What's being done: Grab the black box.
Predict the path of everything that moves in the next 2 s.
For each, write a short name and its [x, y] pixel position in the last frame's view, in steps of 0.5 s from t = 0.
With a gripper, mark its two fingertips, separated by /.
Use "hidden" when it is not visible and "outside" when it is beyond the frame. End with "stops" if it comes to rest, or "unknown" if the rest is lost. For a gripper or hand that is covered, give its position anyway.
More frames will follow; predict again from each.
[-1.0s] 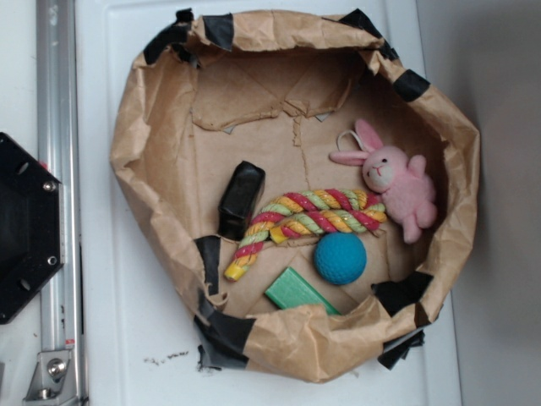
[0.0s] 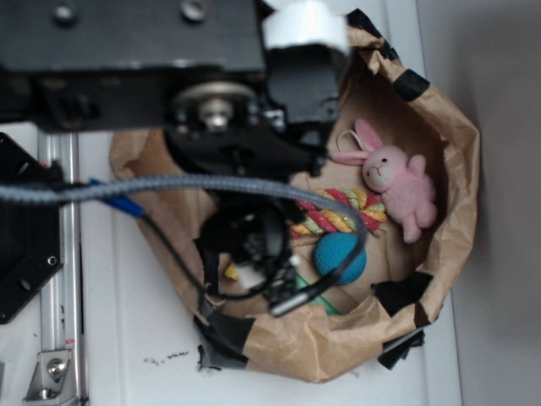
multicolored twisted rope: [304, 222] [304, 222] [304, 222] [296, 217] [286, 216]
black robot gripper: [221, 233]/[279, 188] [226, 224]/[266, 175] [245, 227]/[279, 176] [246, 227]/[280, 200] [239, 222]/[265, 203]

